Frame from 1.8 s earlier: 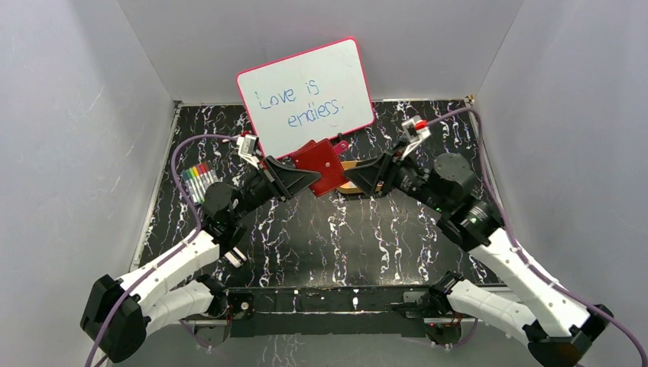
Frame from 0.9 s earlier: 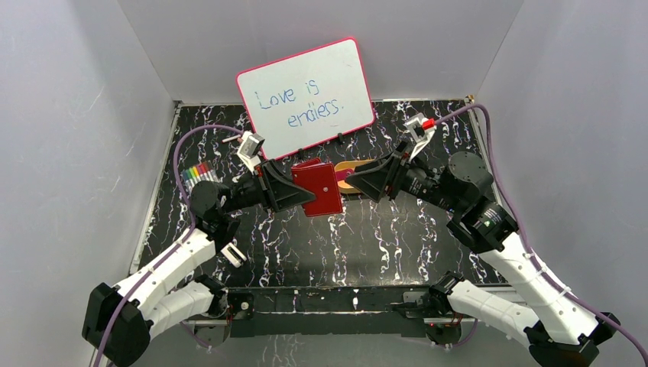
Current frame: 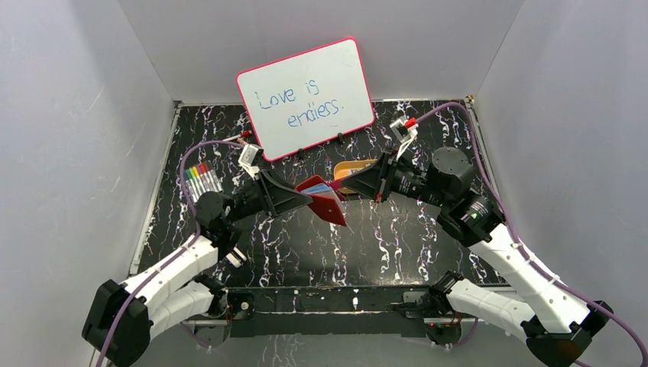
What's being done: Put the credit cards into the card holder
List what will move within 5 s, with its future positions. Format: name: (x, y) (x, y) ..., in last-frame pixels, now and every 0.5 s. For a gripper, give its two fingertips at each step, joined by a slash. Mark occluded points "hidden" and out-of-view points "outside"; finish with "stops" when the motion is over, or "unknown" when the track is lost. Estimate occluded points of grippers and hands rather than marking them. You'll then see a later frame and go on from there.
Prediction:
red card holder: (322, 200) (338, 227) (354, 254) (349, 263) (343, 272) (341, 276) (341, 257) (340, 236) (336, 205) (327, 160) (323, 181)
robot's left gripper: (317, 193)/(312, 196) (320, 208)/(319, 207) (312, 238)/(316, 230) (307, 228)/(316, 224) (301, 246)/(315, 243) (312, 273)/(328, 271) (298, 244)/(314, 240) (292, 236)/(309, 234) (296, 222)/(310, 224) (302, 193)/(313, 202) (281, 179)/(285, 182)
robot's right gripper: (341, 179)/(341, 179) (343, 197)/(343, 197) (354, 240)/(354, 240) (361, 247)/(361, 247) (351, 267)/(351, 267) (350, 275)/(350, 275) (338, 232)/(338, 232) (346, 221)/(346, 221) (338, 199)/(338, 199) (337, 142)/(337, 142) (333, 156)/(333, 156)

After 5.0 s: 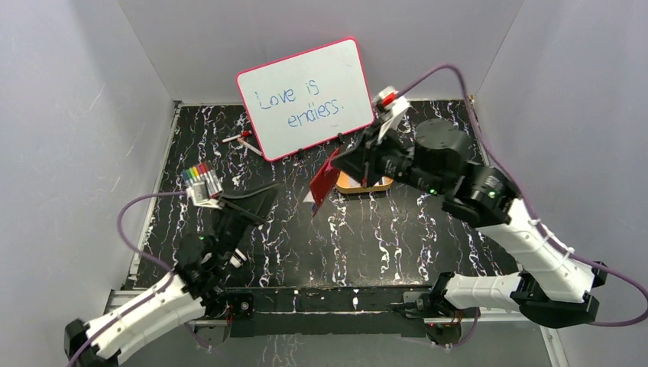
red card holder: (323, 182) (295, 224) (348, 235) (350, 236) (350, 236) (350, 236) (351, 236) (351, 236) (355, 223) (362, 223) (369, 234)
robot's left gripper: (277, 180)/(281, 182) (245, 193)/(259, 188) (266, 206)/(285, 201) (271, 210)/(289, 205) (282, 220)/(305, 218) (324, 223)/(346, 229) (333, 230)/(348, 235) (335, 233)/(340, 234) (335, 232)/(342, 233) (296, 212)/(316, 208) (265, 229)/(282, 218)
robot's right gripper: (331, 160)/(331, 160) (313, 203)/(313, 203) (354, 222)/(354, 222) (343, 226)/(345, 225) (339, 215)/(357, 213) (360, 244)/(370, 245) (356, 241)/(364, 243) (351, 241)/(359, 243) (356, 240)/(356, 240) (377, 215)/(377, 215) (379, 229)/(379, 229)

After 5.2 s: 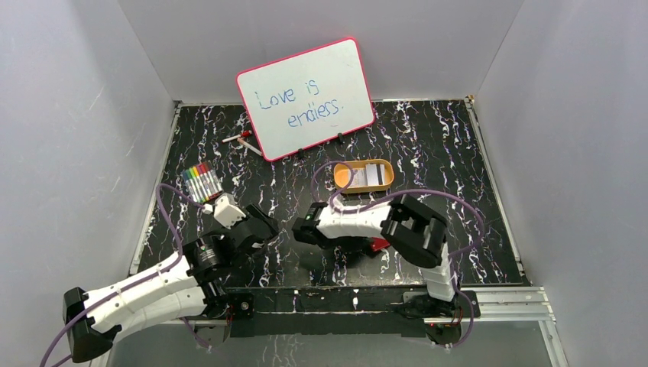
red card holder: (371, 239) (367, 237) (363, 236) (361, 235) (358, 234) (355, 233) (353, 232) (350, 231) stops
robot's left gripper: (260, 231)/(275, 219) (254, 233)/(271, 221) (300, 231)/(320, 230) (313, 237)/(332, 239) (314, 228)/(334, 230) (324, 220)/(340, 221) (341, 225)/(349, 226) stops
robot's right gripper: (373, 240)/(373, 240) (331, 246)/(352, 236) (367, 235)/(385, 239) (355, 238)/(368, 242) (362, 233)/(370, 235) (362, 224)/(372, 227) (373, 221)/(380, 224) (372, 222)/(375, 223) (373, 222)/(373, 222) (374, 220)/(374, 220) (367, 220)/(367, 220)

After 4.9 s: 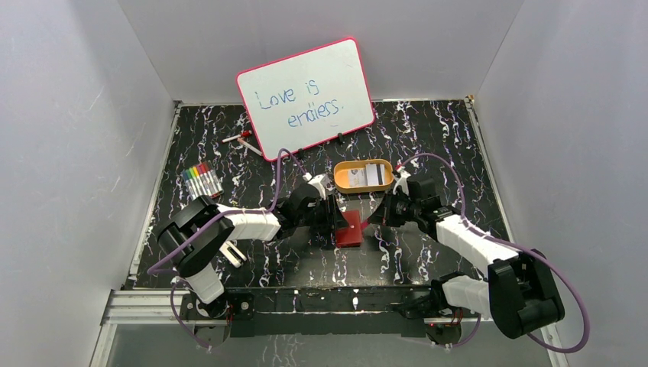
robot's left gripper: (338, 224)/(347, 224) (330, 225)/(341, 224) (322, 228)/(334, 227) (322, 230)/(334, 229) stops
robot's right gripper: (369, 219)/(369, 219) (359, 222)/(359, 222) (352, 223)/(352, 223) (348, 224)/(348, 224) stops

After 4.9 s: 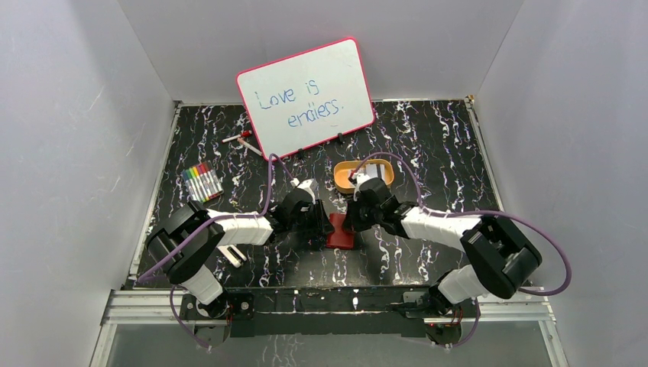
red card holder: (340, 231) (340, 234) (336, 235) (327, 233) (327, 234) (325, 231) stops
robot's left gripper: (327, 229)/(333, 228) (327, 229)/(333, 228) (323, 232)/(330, 230) (313, 238)/(320, 235) (306, 228)/(315, 226) (315, 227)/(324, 225) stops
robot's right gripper: (344, 226)/(344, 226) (349, 231)/(349, 231) (340, 230)/(340, 230) (325, 226)/(325, 226) (330, 229)/(330, 229) (325, 224)/(325, 224) (324, 223)/(325, 223) (330, 225)/(336, 223) (326, 219)/(333, 217) (332, 223)/(336, 222) (332, 222)/(335, 221)

